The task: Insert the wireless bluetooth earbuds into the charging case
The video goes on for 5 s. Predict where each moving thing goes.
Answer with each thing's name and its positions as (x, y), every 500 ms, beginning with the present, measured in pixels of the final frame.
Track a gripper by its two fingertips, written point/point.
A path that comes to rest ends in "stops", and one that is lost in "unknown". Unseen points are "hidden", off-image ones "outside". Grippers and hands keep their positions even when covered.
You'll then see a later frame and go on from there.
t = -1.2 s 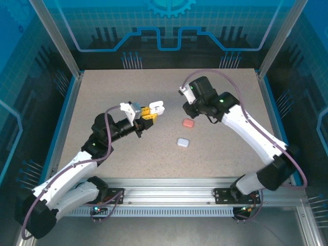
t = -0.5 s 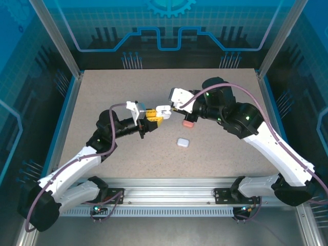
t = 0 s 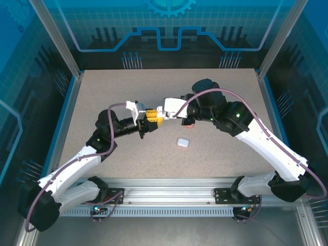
white earbud charging case: (163, 113) (164, 112) (164, 112) (164, 112) (164, 112) (164, 111) (164, 111) (164, 112) (164, 114) (164, 116) (166, 119)
robot's right gripper: (171, 110)/(171, 105) (169, 111)/(169, 107) (168, 114)/(168, 108) (166, 118)/(167, 107) (176, 124)/(180, 98) (170, 126)/(172, 103) (169, 127)/(170, 107) (170, 126)/(170, 108) (173, 123)/(173, 108) (167, 122)/(166, 114) (168, 122)/(168, 118)

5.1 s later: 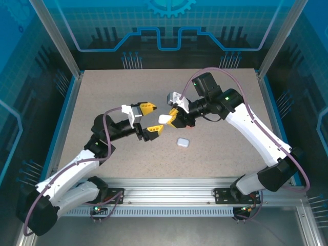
white earbud charging case: (166, 120) (165, 130) (165, 131) (168, 131) stops
robot's left gripper: (156, 108)/(163, 125) (143, 104)/(156, 122) (142, 103)/(155, 121) (142, 104)/(156, 122) (142, 104)/(155, 121) (132, 99)/(149, 108) (113, 102)/(132, 103) (113, 115)/(130, 116) (109, 115)/(127, 117) (106, 113)/(123, 113) (107, 114)/(123, 114)
robot's right gripper: (169, 123)/(169, 119) (168, 133)/(169, 131) (166, 133)/(167, 132) (168, 134)/(171, 132) (171, 134)/(177, 130) (186, 116)/(200, 109) (216, 118)/(235, 117) (219, 122)/(237, 122) (210, 118)/(227, 115) stops

